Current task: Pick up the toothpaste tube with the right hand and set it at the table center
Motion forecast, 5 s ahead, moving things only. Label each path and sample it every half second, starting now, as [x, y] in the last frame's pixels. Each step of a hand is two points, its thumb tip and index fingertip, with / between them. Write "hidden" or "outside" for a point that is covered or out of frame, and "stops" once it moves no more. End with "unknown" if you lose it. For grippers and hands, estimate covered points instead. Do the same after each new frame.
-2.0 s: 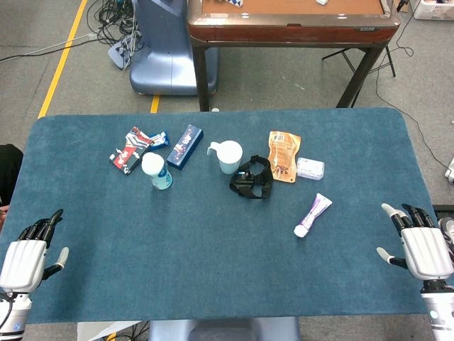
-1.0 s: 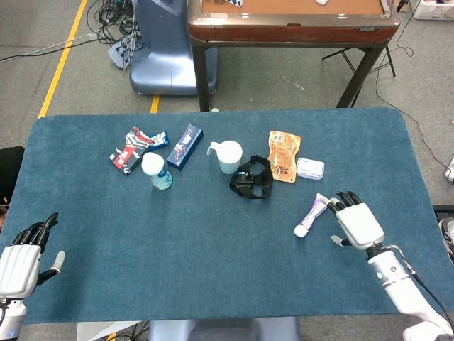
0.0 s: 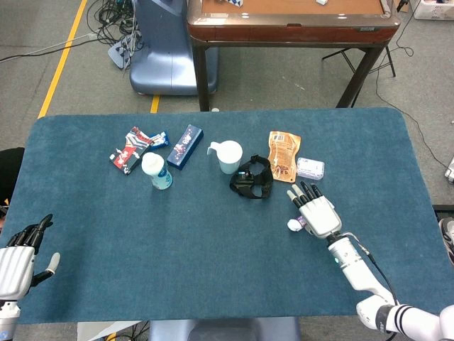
white and purple toothpaste tube: [311, 217] [306, 212] [307, 211] [307, 211] [298, 215] [275, 224] [243, 227] [224, 227] [218, 225] [216, 225] [214, 222]
left robot hand: [57, 254]/[51, 215] [54, 255]/[47, 216] [55, 254]/[49, 216] [55, 255]/[48, 216] [66, 251]/[64, 212] [95, 242]/[104, 204] [129, 240]/[148, 205] [150, 245]/[175, 215] [163, 248]/[190, 221] [165, 249]/[192, 223] [162, 249]/[187, 222]
right robot hand: [304, 224]/[288, 192] [299, 219]/[288, 186] [306, 216]/[301, 195] [306, 215]/[302, 199] [298, 219]/[293, 203] [277, 227]/[269, 211] [248, 230]/[237, 215] [231, 230]/[218, 215] [224, 228]/[211, 215] [222, 227]/[210, 214] [220, 225]/[209, 211]

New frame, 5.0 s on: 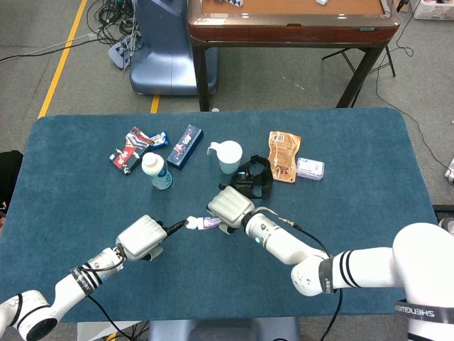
white and purple toothpaste tube: [214, 222] [214, 220] [218, 229] [192, 245] [170, 249] [158, 245] [155, 244] [153, 245] [167, 243] [200, 236] [221, 230]
left robot hand: [162, 249]/[187, 222] [161, 248]/[185, 220] [142, 236]/[146, 194] [134, 222]/[146, 182] [142, 221]/[154, 179] [153, 224]/[164, 180] [157, 227]/[167, 181] [160, 228]/[169, 180] [152, 226]/[158, 176] [140, 227]/[143, 176] [134, 231]/[130, 178]
right robot hand: [220, 225]/[209, 211] [218, 224]/[207, 207] [220, 232]/[214, 217] [194, 249]/[190, 233] [172, 254]/[170, 238] [158, 250]/[160, 235] [153, 247]/[156, 233] [151, 247]/[154, 232] [166, 245]/[165, 231] [199, 239]/[192, 225] [230, 227]/[216, 204]

